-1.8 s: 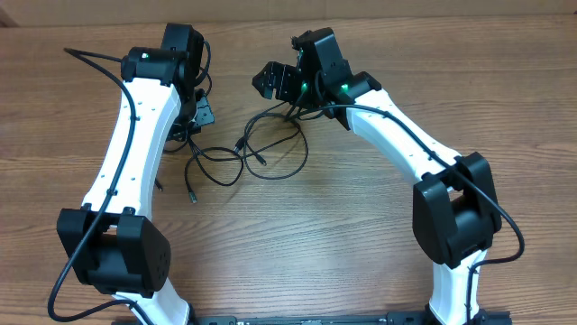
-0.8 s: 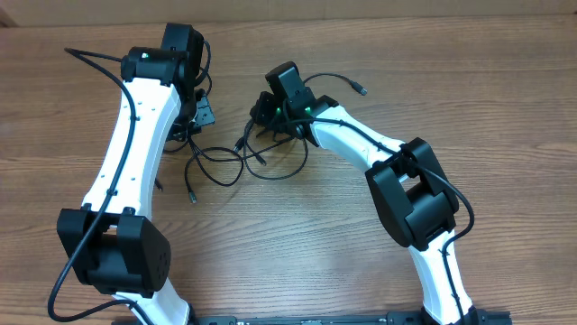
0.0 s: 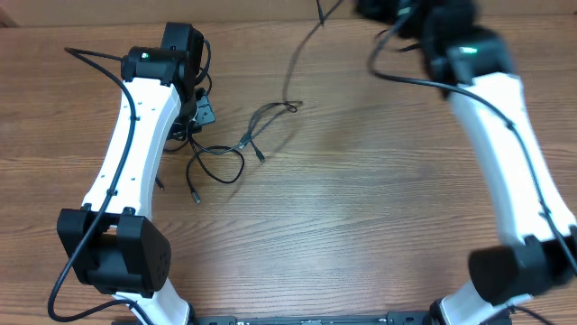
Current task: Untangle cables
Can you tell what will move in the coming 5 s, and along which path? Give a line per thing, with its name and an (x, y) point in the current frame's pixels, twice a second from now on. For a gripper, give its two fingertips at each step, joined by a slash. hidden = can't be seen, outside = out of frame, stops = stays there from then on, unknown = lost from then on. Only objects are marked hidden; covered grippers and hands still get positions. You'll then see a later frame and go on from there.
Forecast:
black cable 1: (298, 59) (347, 109) (386, 152) (386, 152) (386, 152) (386, 152) (386, 152) (385, 139) (412, 110) (491, 110) (527, 161)
black cable 3: (240, 135) (247, 144) (252, 152) stops
robot's right gripper: outside (479, 4)/(479, 4) outside (493, 66)/(526, 93) (388, 114)/(424, 129) (351, 136)/(379, 143) (356, 134)/(377, 143) (367, 151)/(368, 152) (462, 60)/(462, 60) outside outside

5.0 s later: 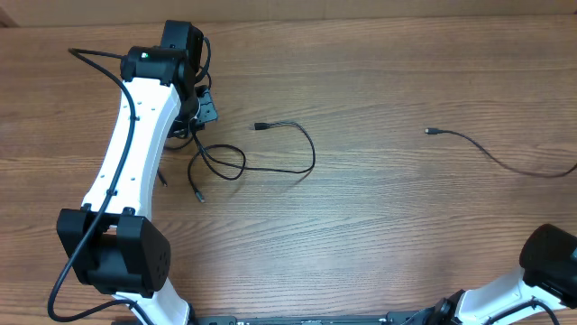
black cable 1: (527, 161) (502, 154) (499, 167) (499, 168) (499, 169) (499, 169) (497, 164) (514, 125) (523, 128) (518, 162) (518, 162)
robot's right gripper: outside (570, 108)/(571, 109) (520, 94)/(549, 120) (478, 138)/(511, 161) (538, 167)/(564, 201) (538, 185)/(562, 220) (542, 205)/(543, 208) outside outside (528, 102)/(552, 130) (521, 117)/(552, 145)

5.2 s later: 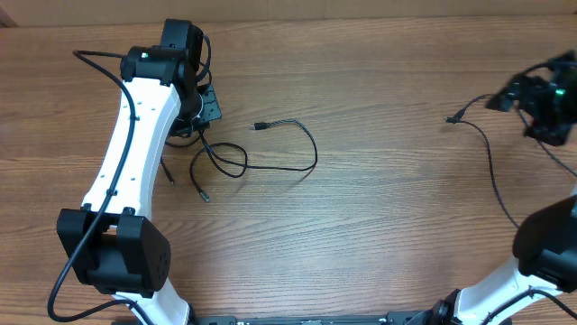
black cable 1: (518, 162) (518, 162) (518, 162) (509, 150) (501, 138) (491, 113) (496, 119) (506, 125) stops
black cable 2: (206, 156) (206, 156) (206, 157) (206, 157) (206, 157) (206, 157) (206, 158) (206, 158) (248, 135) (298, 116) (298, 116)
black cable 3: (259, 149) (259, 149) (259, 149) (259, 149) (259, 149) (259, 149) (259, 149) (259, 149) (287, 132) (323, 140) (323, 140)
robot's left gripper: (201, 125)/(201, 125) (201, 125)/(201, 125) (200, 127)/(200, 127) (200, 128)/(200, 128) (201, 129)/(202, 129) (202, 129)/(202, 129) (202, 131)/(202, 130) (202, 131)/(202, 131) (271, 99)/(272, 99) (233, 108)/(261, 104) (181, 148)/(215, 142)
robot's right gripper: (489, 107)/(524, 131) (452, 93)/(483, 124) (464, 93)/(477, 129) (456, 110)/(463, 138) (456, 115)/(456, 115) (471, 20)/(472, 20) (528, 62)/(533, 65) (516, 104)/(546, 133) (437, 89)/(471, 109) (408, 111)/(445, 123) (414, 115)/(456, 127)

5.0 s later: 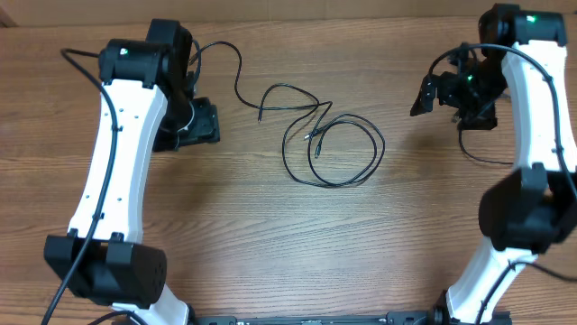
black cable 2: (298, 116) (298, 116) (298, 116) (298, 116) (300, 116) (305, 111) (328, 105) (424, 91) (504, 81) (525, 86) (543, 100)
black cable 3: (323, 140) (323, 140) (323, 140) (323, 140) (323, 141) (323, 140) (316, 141) (285, 144) (261, 147) (269, 149) (275, 150)
robot's left gripper: (181, 148)/(215, 142) (185, 141)/(224, 133) (203, 160)/(245, 151) (207, 158)/(247, 150) (231, 139)/(269, 133) (273, 145)/(307, 143) (290, 150)/(292, 150) (224, 154)/(224, 154) (202, 144)/(202, 144) (221, 150)/(221, 149) (220, 150)/(220, 150)
robot's right gripper: (414, 115)/(456, 127) (372, 113)/(416, 117) (296, 132)/(331, 127) (311, 137)/(320, 138) (317, 150)/(317, 150) (326, 126)/(326, 126) (342, 108)/(342, 108) (482, 47)/(482, 47) (566, 28)/(566, 28) outside outside

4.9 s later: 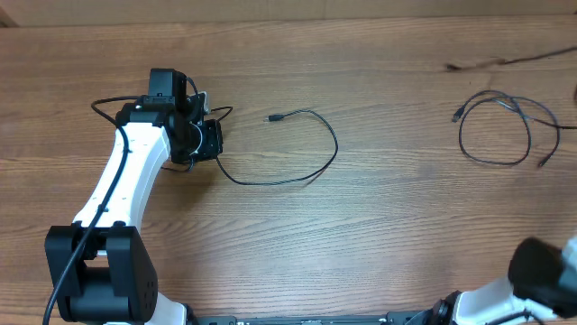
black cable 2: (541, 90) (552, 140) (521, 97) (511, 101) (514, 91) stops
black cable 3: (275, 150) (275, 150) (275, 150) (275, 150) (292, 132) (326, 121) (333, 119) (333, 119) (333, 118) (352, 101) (500, 107)
robot's left gripper: (220, 150)/(220, 150) (220, 150)/(220, 149) (220, 151)/(220, 150) (220, 151)/(220, 151) (261, 120)/(261, 120) (289, 124)/(311, 124) (212, 149)/(236, 139) (161, 175)/(198, 162) stops
robot's right gripper: outside outside outside (573, 15)/outside (521, 57)/(556, 91) (486, 66)/(524, 94) (406, 90)/(448, 104) (303, 130)/(341, 126) (313, 145)/(313, 145) (370, 78)/(370, 78) outside

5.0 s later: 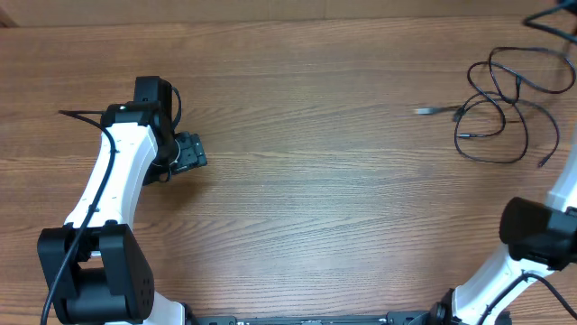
black cable 3: (500, 107) (537, 110) (504, 113) (484, 115) stops
robot's left gripper: (163, 176)/(199, 163) (166, 176)/(201, 163) (166, 176)/(201, 164) (175, 162)/(212, 150) (199, 158)/(243, 159) (171, 201)/(218, 197) (167, 202)/(215, 198) (153, 203)/(203, 197) stops
robot's right gripper: outside outside (556, 51)/outside (500, 60)/(540, 86) (422, 83)/(465, 97) (394, 138)/(437, 149) (402, 140)/(447, 148) (423, 143)/(474, 147) (421, 142)/(471, 147) (418, 143)/(467, 148) (437, 136)/(493, 133)

